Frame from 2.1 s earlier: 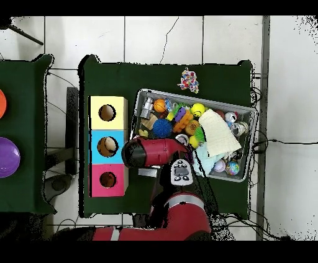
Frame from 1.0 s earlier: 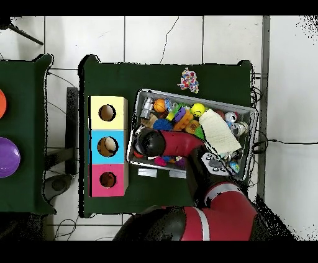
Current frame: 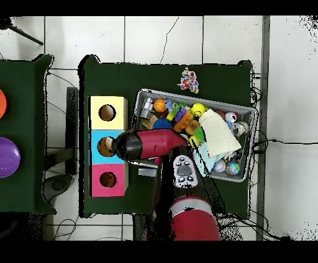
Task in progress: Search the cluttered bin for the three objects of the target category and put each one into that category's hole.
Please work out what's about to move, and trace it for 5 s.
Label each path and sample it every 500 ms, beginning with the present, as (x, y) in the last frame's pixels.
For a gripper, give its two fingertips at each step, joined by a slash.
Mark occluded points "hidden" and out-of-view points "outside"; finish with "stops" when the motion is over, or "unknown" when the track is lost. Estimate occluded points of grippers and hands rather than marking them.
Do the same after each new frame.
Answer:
small pale yellow toy: hidden hidden hidden hidden hidden hidden (114, 170) (112, 180) (105, 183) (107, 179) (109, 178)
gripper: (140, 138)/(140, 138) (135, 137)/(135, 137) (138, 129)/(138, 129) (132, 144)/(132, 144) (126, 154)/(126, 154) (123, 162)/(123, 162) (121, 171)/(121, 171) (115, 181)/(115, 181) (107, 186)/(107, 186) (109, 181)/(109, 181) (111, 179)/(111, 179)

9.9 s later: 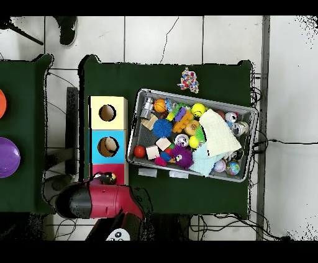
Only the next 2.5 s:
gripper: (115, 178)/(115, 178) (114, 181)/(114, 181) (112, 178)/(115, 180) (109, 175)/(117, 181) (109, 175)/(118, 182) (112, 168)/(120, 175)

